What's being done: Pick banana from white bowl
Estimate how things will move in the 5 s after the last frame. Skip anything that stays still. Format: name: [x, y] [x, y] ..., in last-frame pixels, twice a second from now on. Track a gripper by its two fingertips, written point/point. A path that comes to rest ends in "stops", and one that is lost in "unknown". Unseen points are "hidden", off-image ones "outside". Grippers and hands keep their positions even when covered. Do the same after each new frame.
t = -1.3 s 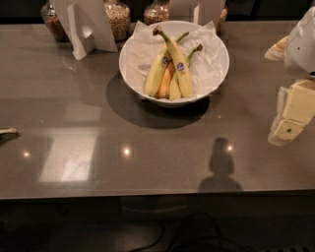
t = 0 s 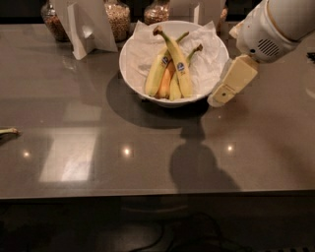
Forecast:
robot gripper: [213, 103]/[232, 33] [204, 97]/[226, 29] [195, 90]/[220, 26] [182, 84]/[208, 26] [167, 78]/[188, 36] [166, 73]/[185, 46] [165, 76]/[186, 52] [168, 74]/[188, 54] [170, 73]/[189, 57] [172, 73]/[189, 59] [172, 72]/[187, 61]

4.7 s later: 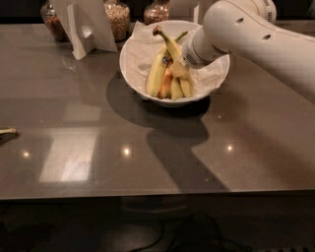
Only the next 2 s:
yellow banana with blue sticker: [179, 62] [180, 62] [181, 62] [184, 60] [186, 59]
robot gripper: [172, 73]/[188, 60] [173, 72]/[187, 61] [175, 71]/[188, 61] [176, 67]/[189, 57] [177, 64]/[190, 53]

